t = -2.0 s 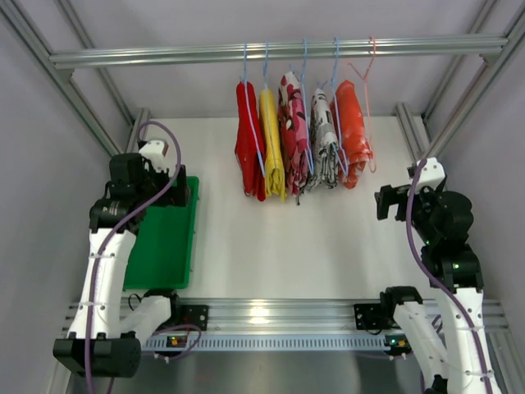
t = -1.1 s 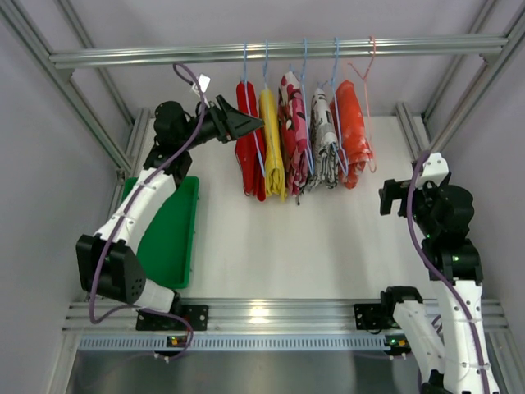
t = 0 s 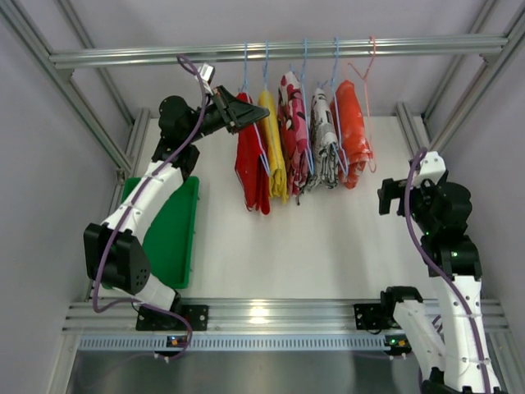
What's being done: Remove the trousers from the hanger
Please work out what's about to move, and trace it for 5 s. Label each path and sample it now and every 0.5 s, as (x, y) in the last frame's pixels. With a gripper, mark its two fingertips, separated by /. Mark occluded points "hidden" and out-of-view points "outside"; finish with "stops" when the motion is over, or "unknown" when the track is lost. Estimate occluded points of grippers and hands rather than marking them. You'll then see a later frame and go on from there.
red trousers: (253, 154) (246, 134) (243, 131) (239, 142) (235, 150) (235, 150) (233, 151) (235, 153) (231, 154) (232, 156) (244, 165)
blue wire hanger: (254, 117) (251, 104) (245, 111) (236, 137) (229, 153) (228, 153) (227, 153) (227, 152) (227, 151) (229, 150) (234, 152)
robot's left gripper: (268, 110)/(268, 110) (267, 102)/(267, 102) (262, 108)/(262, 107) (250, 154)/(250, 154) (243, 162)/(244, 162) (242, 162)/(243, 162) (243, 161)/(243, 161) (243, 161)/(243, 161) (243, 158)/(243, 158) (238, 153)/(243, 156) (186, 147)/(211, 160)
robot's right gripper: (380, 190)/(415, 184) (377, 182)/(411, 175) (362, 174)/(390, 161) (319, 169)/(334, 157) (267, 136)/(277, 133) (260, 140)/(269, 137) (230, 144)/(239, 146) (220, 134)/(227, 137) (208, 136)/(212, 140) (206, 137)/(207, 137) (214, 139)/(215, 140)

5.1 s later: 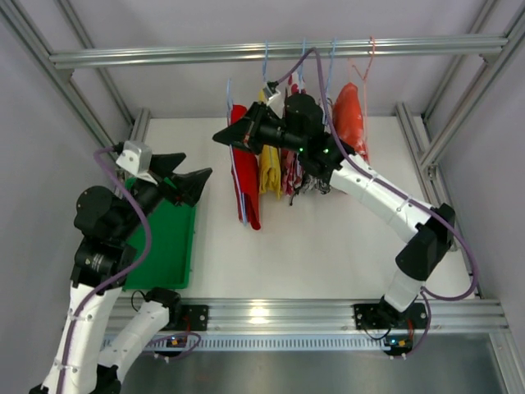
red trousers: (245, 166) (240, 152) (245, 158) (243, 155) (247, 155) (246, 152) stops
blue wire hanger: (235, 152) (234, 134) (234, 134) (234, 129) (235, 125) (234, 121) (234, 119) stops
robot's left gripper: (185, 154)/(211, 167) (195, 189)/(221, 201) (199, 173)/(227, 186) (204, 169)/(234, 178) (200, 165)/(229, 172) (204, 168)/(232, 176) (210, 166)/(239, 174) (212, 159)/(238, 166) (212, 158)/(239, 166) (210, 156)/(238, 164) (208, 156)/(236, 165)
robot's right gripper: (214, 136)/(215, 136) (213, 113)/(213, 114) (213, 119)/(213, 119) (218, 106)/(219, 106) (219, 106)/(220, 107) (220, 98)/(220, 98) (219, 98)/(219, 99) (218, 96)/(218, 97) stops

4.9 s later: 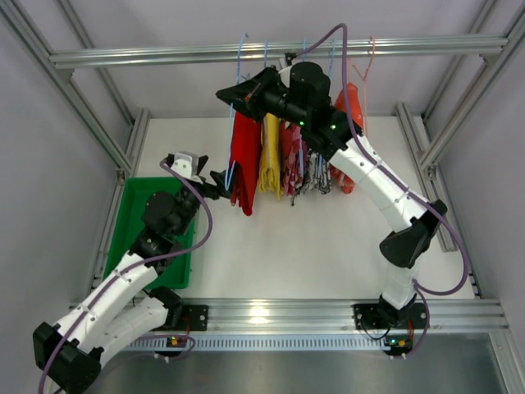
red trousers: (244, 150) (244, 149) (240, 145) (233, 150) (216, 134) (190, 130) (99, 136) (77, 216) (83, 246) (126, 244) (139, 232)
blue wire hanger: (234, 117) (234, 117) (231, 113) (243, 132) (241, 140) (239, 146) (233, 148) (240, 147) (248, 151) (253, 154) (262, 144)
robot's left gripper: (208, 157)/(236, 165) (212, 152)/(239, 160) (221, 147)/(226, 149) (217, 140)/(218, 140) (202, 111)/(203, 111) (164, 85)/(165, 85) (87, 116)/(88, 116) (67, 203)/(68, 202) (81, 225)/(82, 225) (125, 218)/(125, 218) (160, 200)/(160, 200)
robot's right gripper: (218, 93)/(218, 94) (217, 94)/(217, 95) (217, 90)/(217, 91) (232, 112)/(232, 112) (235, 135)/(235, 135) (231, 146)/(231, 146) (226, 153)/(226, 153) (235, 155)/(236, 155) (244, 162)/(244, 162) (249, 163)/(249, 163) (259, 155)/(259, 155)

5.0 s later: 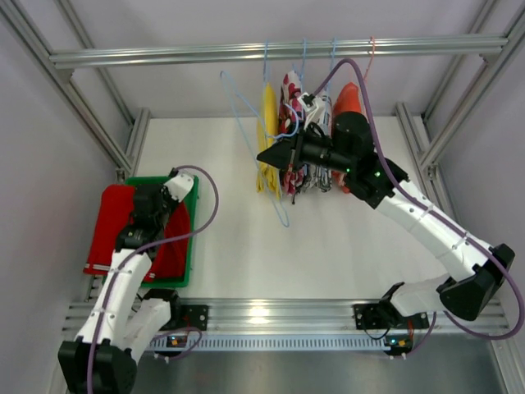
red trousers: (139, 232) (148, 229) (151, 229) stops
blue wire hanger: (262, 144) (263, 144) (298, 131) (363, 132) (412, 162) (400, 169) (410, 132) (405, 106) (399, 100) (392, 89) (391, 96)
robot's left gripper: (160, 200)/(160, 200) (176, 197)/(177, 197) (164, 186)/(194, 188) (158, 164)/(190, 169) (161, 152)/(193, 159) (160, 146)/(192, 153) (158, 145)/(191, 152) (159, 145)/(192, 151) (159, 146)/(192, 151) stops
robot's right gripper: (259, 155)/(259, 155) (261, 156)/(261, 156) (278, 151)/(278, 151) (361, 150)/(361, 150) (415, 186)/(416, 186) (386, 170)/(387, 170) (397, 124)/(398, 124) (394, 103)/(394, 103) (386, 88)/(387, 88) (383, 79)/(384, 80) (380, 88)/(382, 88)

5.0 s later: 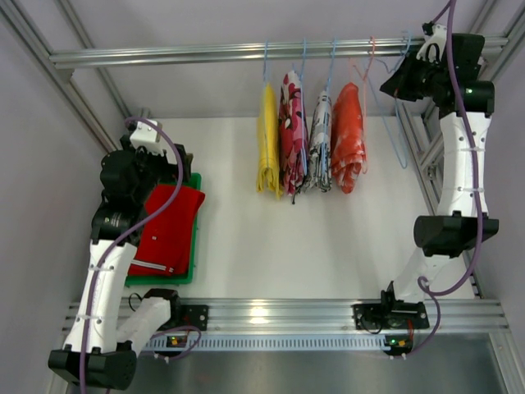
yellow trousers: (268, 142) (268, 142) (268, 142) (268, 142) (268, 142) (268, 142) (269, 142) (274, 150) (256, 161) (249, 164) (265, 162)
blue wire hanger: (266, 111) (266, 111) (266, 111) (266, 111) (266, 111) (266, 111) (266, 111) (266, 110) (257, 108) (253, 108) (267, 109)
robot's left gripper: (158, 149)/(191, 155) (161, 149)/(194, 154) (185, 134)/(212, 137) (250, 117)/(271, 117) (267, 107)/(278, 106) (263, 120)/(276, 120) (276, 133)/(278, 133) (270, 131)/(270, 131) (247, 126)/(248, 126) (242, 123)/(242, 123) (261, 119)/(265, 120)
robot's right gripper: (380, 88)/(381, 88) (372, 90)/(392, 93) (386, 101)/(421, 97) (380, 124)/(414, 117) (380, 126)/(414, 118) (378, 128)/(412, 120) (377, 128)/(410, 121) (376, 129)/(409, 122) (373, 125)/(404, 118) (371, 121)/(400, 115) (371, 122)/(400, 115)

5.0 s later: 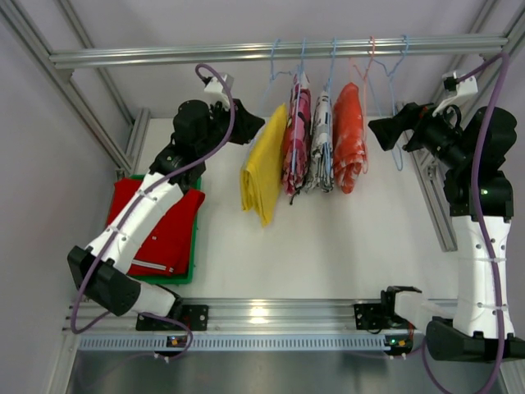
yellow trousers: (264, 163) (274, 139) (274, 143) (273, 142) (275, 142) (274, 145) (274, 144) (277, 151) (270, 159) (254, 148) (249, 160)
blue wire hanger: (267, 109) (273, 107) (273, 108) (272, 108) (274, 108) (275, 109) (275, 109) (277, 111) (274, 111) (252, 101) (246, 115)
robot's left gripper: (260, 121)/(263, 121) (273, 119)/(280, 120) (278, 127)/(284, 128) (251, 117)/(261, 120) (275, 127)/(281, 130) (282, 123)/(286, 125) (287, 127)/(289, 127) (289, 124)/(289, 124) (284, 123)/(284, 123) (270, 120)/(271, 120) (266, 146)/(266, 146)
robot's right gripper: (371, 122)/(400, 115) (371, 123)/(401, 115) (371, 124)/(402, 116) (370, 129)/(400, 121) (370, 129)/(400, 121) (369, 128)/(399, 121) (369, 128)/(399, 121) (369, 128)/(399, 121) (368, 128)/(398, 121) (365, 132)/(394, 125) (326, 143)/(349, 130)

